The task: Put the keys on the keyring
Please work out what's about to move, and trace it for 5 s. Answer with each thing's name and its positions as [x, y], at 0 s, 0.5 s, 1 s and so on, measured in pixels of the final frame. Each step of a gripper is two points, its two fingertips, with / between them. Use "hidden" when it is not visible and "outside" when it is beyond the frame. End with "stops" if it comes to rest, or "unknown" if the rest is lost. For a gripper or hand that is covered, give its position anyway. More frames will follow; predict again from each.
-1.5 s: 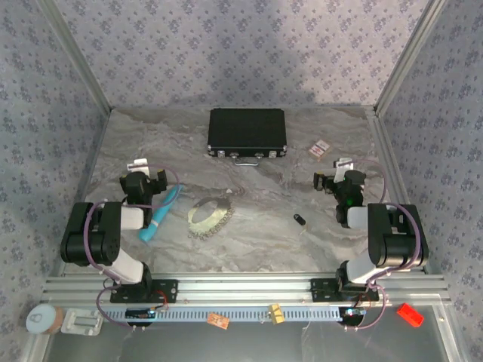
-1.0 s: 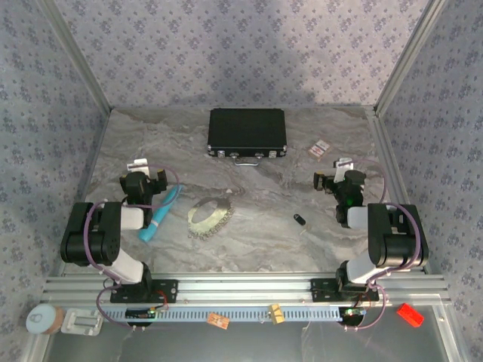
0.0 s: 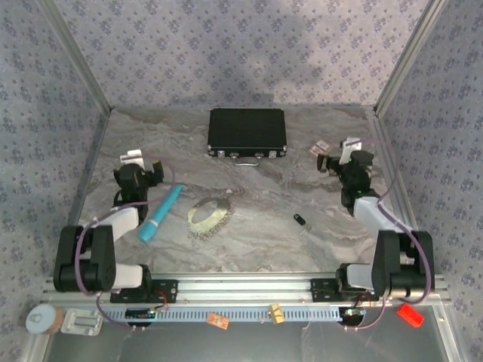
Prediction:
robot's left gripper: [127, 168]/[154, 163] [147, 168]/[171, 160] [179, 196]/[200, 188] [180, 235]/[193, 228] [189, 233]/[197, 231] [192, 232]/[198, 231] [194, 233]/[198, 232] [194, 235]/[199, 234] [203, 233]/[203, 233] [212, 230]/[220, 229] [204, 241]/[215, 243]
robot's right gripper: [324, 155]/[351, 156] [299, 171]/[322, 174] [255, 203]/[275, 198] [245, 203]/[263, 197] [245, 203]/[263, 198] [246, 203]/[264, 198] [246, 203]/[264, 198] [246, 203]/[264, 199] [248, 204]/[265, 200] stops

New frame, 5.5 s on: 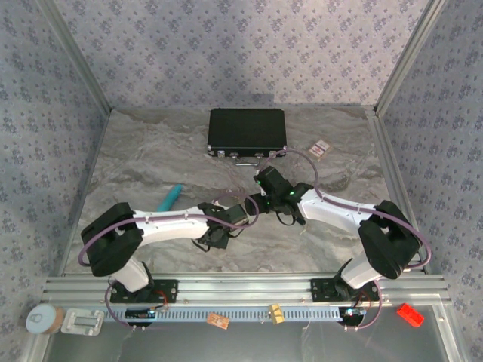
large metal keyring holder: [223, 216] [222, 216] [221, 216] hidden hidden hidden hidden [225, 213] [228, 215] [233, 219] [239, 216]
robot's left gripper: [208, 237]/[216, 239] [207, 234]/[211, 235] [205, 231]/[208, 232] [205, 229]/[208, 230] [205, 229]/[205, 229] [207, 204]/[207, 204] [213, 183]/[213, 183] [231, 191]/[231, 191] [236, 202]/[236, 202] [236, 204]/[236, 204] [232, 197]/[233, 205]
robot's right gripper: [250, 205]/[267, 201] [250, 205]/[267, 201] [250, 205]/[267, 201] [250, 206]/[267, 201] [250, 204]/[267, 200] [262, 192]/[283, 184] [252, 186]/[272, 164] [245, 207]/[247, 193] [242, 208]/[243, 199] [238, 206]/[238, 205] [239, 204]/[239, 203]

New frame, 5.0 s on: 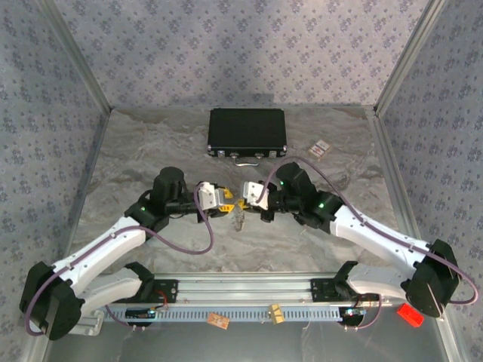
large metal keyring holder: [239, 216] [240, 216] [241, 218] [242, 220] [243, 221] [243, 221] [242, 225] [246, 226] stops
robot's left gripper: [232, 197]/[233, 206] [232, 203]/[233, 205] [234, 208]/[234, 208] [238, 207]/[238, 207] [236, 206]/[238, 214] [239, 209]/[240, 213] [241, 209]/[241, 209] [242, 211]/[242, 211] [243, 210]/[244, 216] [245, 217]/[245, 217] [245, 216]/[245, 216]
robot's right gripper: [239, 203]/[239, 203] [237, 204]/[237, 203] [247, 206]/[248, 198] [239, 208]/[239, 203] [241, 206]/[241, 206] [243, 210]/[243, 210] [246, 213]/[246, 206] [246, 213]/[247, 207] [245, 213]/[245, 213] [247, 215]/[247, 210] [247, 216]/[247, 211]

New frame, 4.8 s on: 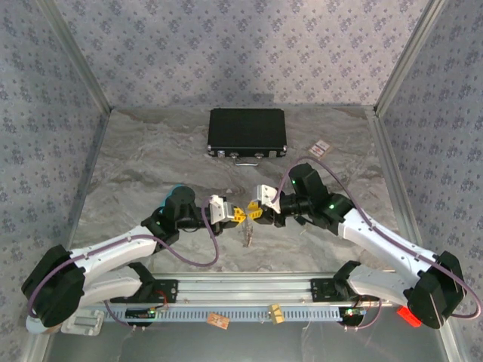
large metal keyring holder: [248, 228] [249, 225] [247, 225] [245, 225] [243, 224] [243, 220] stops
robot's left gripper: [245, 216]/[245, 216] [245, 216]/[245, 216] [244, 216]/[244, 218] [243, 217]/[243, 217] [241, 207]/[241, 207] stops
robot's right gripper: [248, 215]/[249, 209] [246, 215]/[246, 213] [246, 216]/[246, 216] [247, 216]/[247, 211] [282, 185]/[282, 185] [300, 213]/[307, 214] [303, 224]/[311, 225] [295, 220]/[296, 220] [305, 227]/[313, 228] [303, 226]/[303, 226] [299, 223]/[308, 223]

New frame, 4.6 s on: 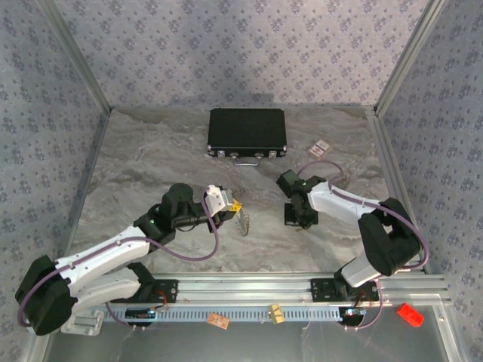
key with black tag: [300, 222] [300, 222] [301, 222] [300, 222] [297, 223] [293, 223] [292, 223] [292, 223] [292, 223] [285, 221] [274, 218]
robot's right gripper: [298, 224]/[298, 224] [301, 223]/[311, 223] [306, 224]/[310, 224] [303, 222]/[311, 222] [295, 221]/[304, 222] [289, 221]/[300, 221] [288, 223]/[295, 222] [292, 223]/[295, 222] [293, 223]/[295, 222] [294, 222]/[294, 222] [283, 201]/[283, 201]

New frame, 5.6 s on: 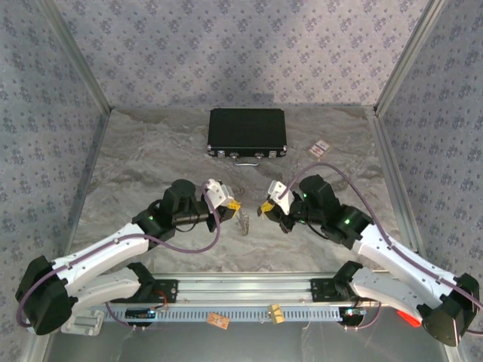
key with black tag: [261, 214] [251, 215] [246, 215] [245, 215] [244, 214] [245, 212] [248, 210] [252, 211] [247, 210] stops
robot's right gripper: [263, 209]/[263, 208] [252, 211]/[252, 211] [247, 212]/[247, 212] [246, 213]/[246, 212] [246, 210]/[246, 210] [246, 209]/[246, 209] [249, 205]/[249, 205] [253, 207]/[253, 207] [247, 204]/[247, 204] [246, 203]/[246, 202] [246, 200]/[246, 200]

